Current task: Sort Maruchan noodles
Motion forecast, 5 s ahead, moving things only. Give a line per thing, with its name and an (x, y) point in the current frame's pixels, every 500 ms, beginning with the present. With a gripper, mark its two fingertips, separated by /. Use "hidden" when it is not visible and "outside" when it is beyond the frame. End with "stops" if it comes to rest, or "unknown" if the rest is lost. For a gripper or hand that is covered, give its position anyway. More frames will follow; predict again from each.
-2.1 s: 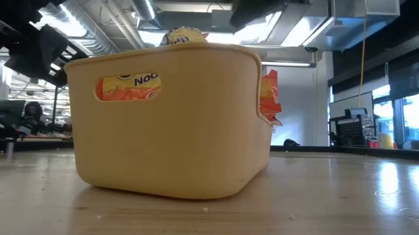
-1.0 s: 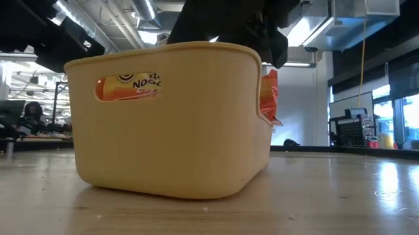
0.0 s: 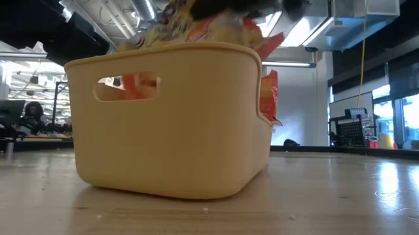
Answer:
yellow plastic basket: (169, 119) (167, 119) (166, 118) (165, 118) (165, 118) (170, 119) (184, 122) (195, 124) (200, 124) (208, 125) (208, 125)
orange Maruchan ramen packet: (193, 46) (183, 66) (172, 85) (164, 101) (164, 101) (168, 103) (182, 109) (194, 112) (197, 112) (202, 113) (202, 113)
left gripper: (113, 64)/(90, 75) (112, 64)/(91, 74) (111, 65)/(91, 73) (110, 66)/(91, 73) (113, 69)/(89, 77) (116, 74)/(90, 86) (126, 83)/(101, 99) (136, 88)/(114, 105) (130, 74)/(110, 91) (126, 61)/(105, 75) (131, 90)/(109, 96)
right gripper: (193, 14)/(209, 13) (188, 37)/(206, 38) (184, 60)/(202, 62) (176, 79)/(196, 82) (153, 84)/(180, 86) (164, 88)/(190, 91) (206, 93)/(227, 97) (216, 96)/(239, 100) (234, 72)/(255, 72) (287, 69)/(302, 64) (323, 121)/(333, 122)

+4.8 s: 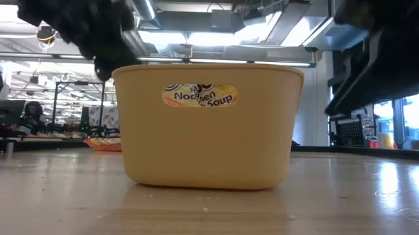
orange Maruchan ramen packet: (109, 144) (109, 144) (107, 144) (99, 145) (59, 151) (36, 152) stops
left gripper: (131, 73)/(103, 81) (131, 116)/(117, 118) (124, 139)/(112, 140) (112, 143)/(99, 139) (67, 143)/(48, 143) (25, 134)/(14, 136) (95, 95)/(90, 98) (99, 99)/(93, 101) (66, 115)/(58, 117) (60, 134)/(45, 136) (59, 141)/(39, 143)
right gripper: (327, 113)/(337, 114) (316, 133)/(326, 133) (317, 141)/(327, 139) (330, 152)/(335, 144) (344, 123)/(372, 131) (340, 39)/(375, 60) (300, 18)/(348, 56) (286, 38)/(344, 67) (282, 36)/(342, 66) (279, 37)/(340, 66) (278, 38)/(339, 65)

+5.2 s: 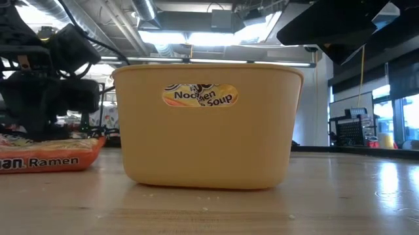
yellow plastic basket: (208, 125) (208, 125) (208, 125) (208, 125) (208, 125) (208, 125) (205, 125) (200, 125) stops
orange Maruchan ramen packet: (34, 154) (34, 152) (39, 154) (50, 124) (104, 83) (168, 41) (202, 27) (192, 54) (189, 72) (192, 73) (193, 73)
left gripper: (60, 141)/(39, 143) (59, 140)/(38, 142) (53, 139)/(40, 141) (60, 93)/(51, 98) outside outside outside outside (180, 68)/(166, 77) (156, 28)/(141, 36) (129, 20)/(115, 36)
right gripper: (278, 38)/(339, 65) (276, 42)/(337, 66) (276, 42)/(336, 67) (276, 42)/(336, 67) (290, 29)/(345, 52) (307, 11)/(357, 34) (317, 2)/(364, 22) (314, 4)/(365, 21) (313, 5)/(366, 21) (306, 9)/(360, 23) (286, 25)/(333, 36)

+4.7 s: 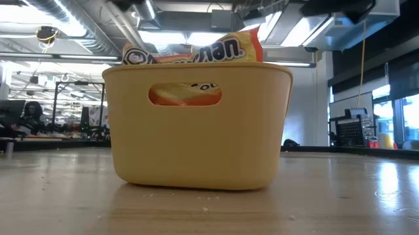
left gripper: (141, 3)/(124, 10) (122, 32)/(108, 53) (123, 47)/(101, 71) (117, 58)/(92, 83) (112, 56)/(87, 85) (106, 50)/(83, 84) (108, 55)/(83, 84) stops
right gripper: (301, 12)/(355, 23) (276, 35)/(318, 45) (292, 46)/(320, 70) (323, 44)/(344, 78) (335, 46)/(353, 83) (342, 50)/(359, 89) stops

